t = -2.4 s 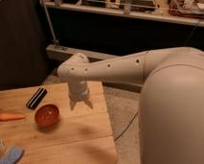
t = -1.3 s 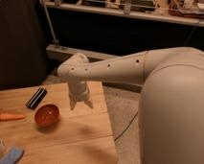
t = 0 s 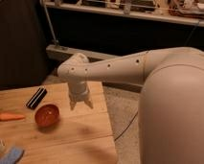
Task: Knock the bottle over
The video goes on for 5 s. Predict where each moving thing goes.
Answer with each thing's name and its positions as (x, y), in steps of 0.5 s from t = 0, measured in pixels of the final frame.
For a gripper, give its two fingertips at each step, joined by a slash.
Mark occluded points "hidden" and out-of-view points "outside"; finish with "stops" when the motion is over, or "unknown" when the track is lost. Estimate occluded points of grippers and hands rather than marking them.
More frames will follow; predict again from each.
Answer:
robot's right gripper: (71, 109)/(90, 107) (61, 108)/(81, 103) (48, 106)/(63, 100) (38, 104)/(40, 103) (27, 104)/(28, 103) (21, 106)/(22, 105) (17, 109)/(19, 108) (13, 113)/(14, 112) (8, 119)/(9, 118) (5, 123)/(6, 121) outside

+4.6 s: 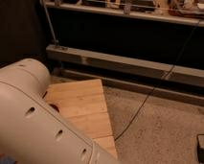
robot's right gripper: (5, 123)/(6, 121) outside outside outside outside outside outside outside outside outside outside

